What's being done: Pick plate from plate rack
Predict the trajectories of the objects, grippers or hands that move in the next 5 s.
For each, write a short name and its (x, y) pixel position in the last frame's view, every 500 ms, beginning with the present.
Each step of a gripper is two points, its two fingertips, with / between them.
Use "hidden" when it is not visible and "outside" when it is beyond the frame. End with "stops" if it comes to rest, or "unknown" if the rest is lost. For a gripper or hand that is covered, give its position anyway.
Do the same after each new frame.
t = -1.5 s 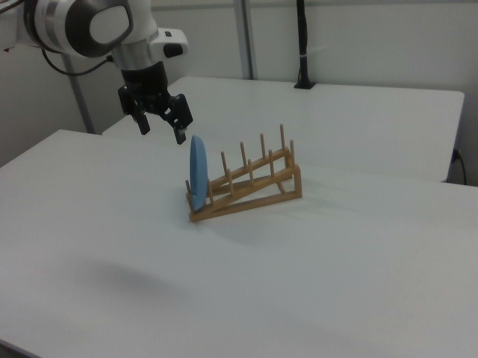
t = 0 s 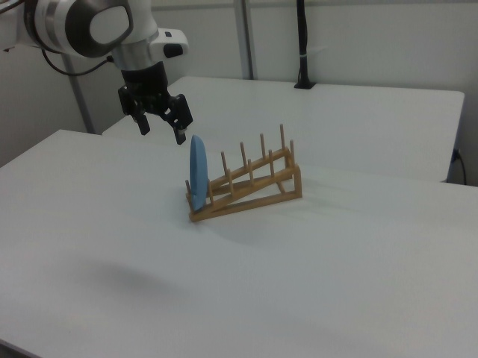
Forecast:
blue plate: (199, 173) (199, 173) (199, 173) (199, 173) (199, 173) (199, 173) (201, 163) (197, 151) (184, 143) (168, 155) (151, 170)
gripper: (181, 142)/(148, 133) (184, 141)/(149, 135) (189, 140)/(151, 138) (201, 133)/(168, 132) (211, 123)/(181, 121) (213, 142)/(190, 141) (207, 148)/(196, 147) (201, 146)/(199, 146) (201, 140)/(199, 140) (198, 126)/(197, 126) (186, 150)/(185, 150)

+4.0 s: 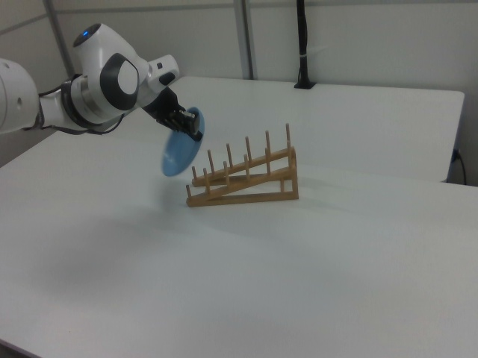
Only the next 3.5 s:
blue plate: (183, 142) (166, 157) (149, 172) (158, 205) (173, 241) (176, 248) (180, 254) (183, 260)
gripper: (200, 138)/(199, 138) (198, 127)/(197, 127) (185, 155)/(183, 155) (190, 211)/(188, 211) (214, 243)/(212, 243) (224, 266)/(222, 265) (243, 248)/(218, 240) (194, 169)/(165, 153)

